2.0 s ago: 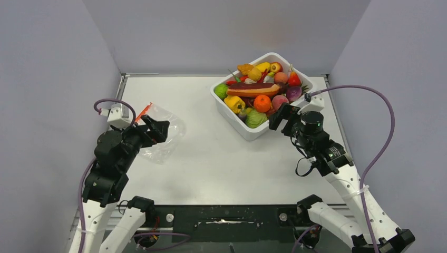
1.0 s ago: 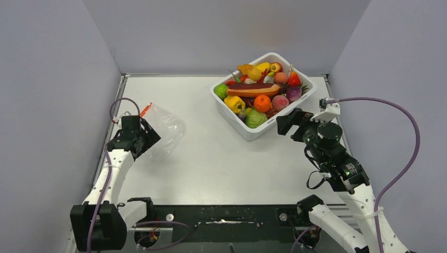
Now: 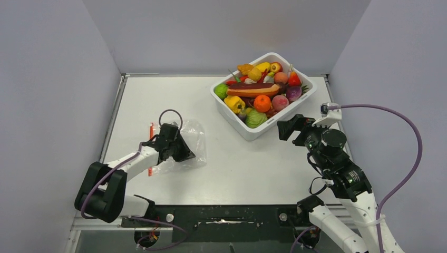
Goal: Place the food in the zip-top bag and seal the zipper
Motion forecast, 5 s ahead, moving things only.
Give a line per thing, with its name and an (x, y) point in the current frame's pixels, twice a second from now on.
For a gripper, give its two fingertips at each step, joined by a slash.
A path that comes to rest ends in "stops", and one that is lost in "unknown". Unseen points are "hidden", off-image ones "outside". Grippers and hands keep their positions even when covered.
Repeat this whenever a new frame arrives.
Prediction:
clear zip-top bag with orange zipper: (177, 147) (184, 148) (184, 148) (184, 148) (189, 147) (198, 148) (206, 150) (210, 150) (208, 149) (199, 145) (208, 142)
robot's left gripper: (195, 156)/(195, 156) (174, 139)/(178, 135) (153, 150)/(158, 141) (155, 153)/(161, 144) (162, 148)/(162, 148) (173, 146)/(173, 146) (181, 145)/(181, 145) (185, 146)/(185, 146) (186, 146)/(186, 146) (185, 148)/(186, 146) (176, 140)/(180, 136)
robot's right gripper: (278, 122)/(298, 124) (278, 125)/(299, 128) (278, 126)/(299, 129) (280, 128)/(300, 131) (275, 129)/(295, 132) (245, 137)/(264, 138) (209, 151)/(222, 148) (188, 149)/(200, 147) (183, 153)/(195, 150) (192, 151)/(192, 151) (200, 140)/(200, 140)

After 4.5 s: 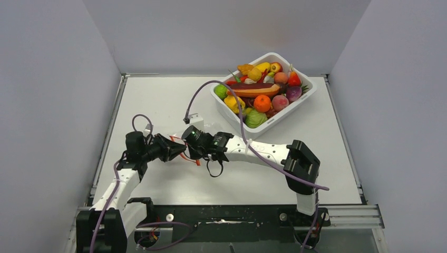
clear zip-top bag with orange zipper: (199, 145) (208, 142) (216, 140) (213, 143) (212, 144) (208, 142) (205, 140) (204, 139) (203, 139) (208, 138) (219, 139)
robot's left gripper: (186, 148)/(186, 146) (176, 140)/(180, 136) (186, 147)/(188, 142) (185, 144)/(187, 139) (185, 145)/(187, 141) (183, 142)/(183, 142) (182, 134)/(182, 134) (182, 132)/(182, 132) (181, 132)/(181, 132) (178, 130)/(179, 129) (186, 130)/(190, 125)
robot's right gripper: (191, 151)/(191, 151) (200, 140)/(200, 140) (195, 140)/(195, 140) (194, 142)/(194, 142) (193, 147)/(193, 147) (196, 144)/(201, 143) (193, 135)/(203, 132) (184, 136)/(197, 131) (195, 133)/(199, 131) (219, 127)/(219, 127) (209, 126)/(209, 126)

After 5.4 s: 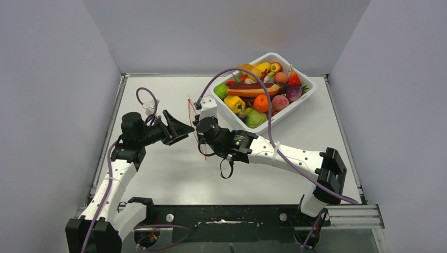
clear zip-top bag with orange zipper: (210, 136) (205, 136) (200, 136) (190, 140) (185, 142) (188, 141) (197, 135) (205, 131) (196, 134) (188, 133) (198, 140)
robot's left gripper: (189, 134)/(194, 129) (186, 137)/(190, 134) (184, 138)/(187, 136) (181, 148)/(181, 148) (170, 143)/(170, 143) (170, 138)/(170, 138) (177, 139)/(177, 139) (184, 132)/(184, 132) (185, 131)/(185, 131) (181, 128)/(181, 128) (190, 136)/(190, 136)
robot's right gripper: (198, 127)/(198, 127) (196, 131)/(196, 131) (195, 132)/(195, 132) (194, 137)/(194, 137) (208, 136)/(208, 136) (207, 137)/(211, 136) (225, 116)/(243, 113) (233, 116)/(251, 113) (233, 114)/(249, 110) (260, 103)/(281, 103) (261, 101)/(279, 100)

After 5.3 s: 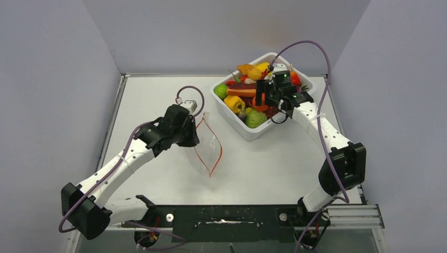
orange fruit: (261, 103) (260, 103) (255, 109) (248, 116) (235, 127) (222, 135) (216, 139) (208, 150) (204, 157) (208, 157) (210, 158)
robot's left gripper: (199, 141)/(199, 141) (203, 141)/(203, 141) (204, 142)/(204, 142) (204, 142)/(204, 142) (203, 140)/(203, 140) (203, 136)/(203, 136) (207, 139)/(207, 139) (208, 138)/(208, 138) (207, 137)/(207, 137) (204, 135)/(204, 135) (203, 143)/(203, 143)
robot's right gripper: (257, 100)/(273, 99) (256, 100)/(273, 99) (254, 102)/(267, 101) (250, 103)/(263, 101) (231, 128)/(242, 125) (207, 142)/(216, 138) (210, 139)/(221, 136) (209, 140)/(226, 135) (223, 129)/(231, 126) (255, 107)/(264, 106) (268, 104)/(277, 104)

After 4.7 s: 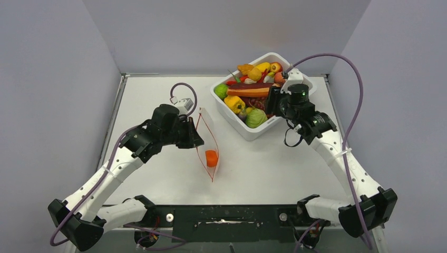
clear zip-top bag with orange zipper: (207, 146) (207, 146) (207, 145) (206, 146) (206, 147) (206, 146) (208, 144) (211, 142) (211, 140) (211, 138) (209, 137)
purple eggplant: (245, 114) (245, 114) (245, 114) (245, 114) (245, 114) (246, 113) (250, 111) (251, 110) (241, 117) (232, 127) (225, 135)
robot's left gripper: (203, 142)/(203, 142) (203, 142)/(203, 142) (202, 142)/(202, 142) (202, 144)/(202, 144) (202, 144)/(202, 144) (202, 144)/(202, 144) (204, 140)/(204, 140) (207, 137)/(207, 137) (210, 128)/(210, 128) (209, 131)/(209, 131) (205, 131)/(205, 131)
robot's right gripper: (266, 103)/(276, 103) (249, 106)/(258, 104) (240, 109)/(248, 107) (238, 111)/(246, 109) (243, 110)/(246, 109) (246, 107)/(249, 106) (256, 103)/(259, 103) (266, 105)/(269, 104) (248, 117)/(250, 116) (247, 125)/(250, 123) (243, 127)/(245, 125)

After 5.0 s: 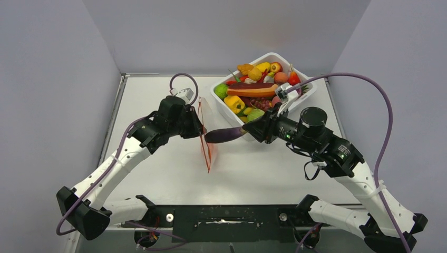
clear zip-top bag with orange zipper: (209, 137) (206, 138) (208, 137) (209, 138) (210, 139) (211, 139) (212, 140) (212, 138) (212, 135) (212, 133) (209, 147)
orange fruit: (210, 152) (207, 153) (200, 155) (202, 155) (204, 155) (207, 155) (209, 156) (210, 152) (211, 149) (212, 146) (211, 169)
purple eggplant: (226, 135) (221, 139) (223, 136) (223, 136) (223, 136) (223, 136) (221, 136) (217, 132) (212, 127) (208, 124) (211, 159)
robot's right gripper: (244, 126)/(246, 125) (241, 128)/(243, 126) (234, 127)/(237, 125) (229, 127)/(231, 125) (232, 132)/(234, 130) (242, 126)/(245, 124) (235, 130)/(238, 128) (222, 128)/(224, 126) (215, 130)/(217, 128) (212, 124)/(215, 122) (211, 138)/(222, 128)

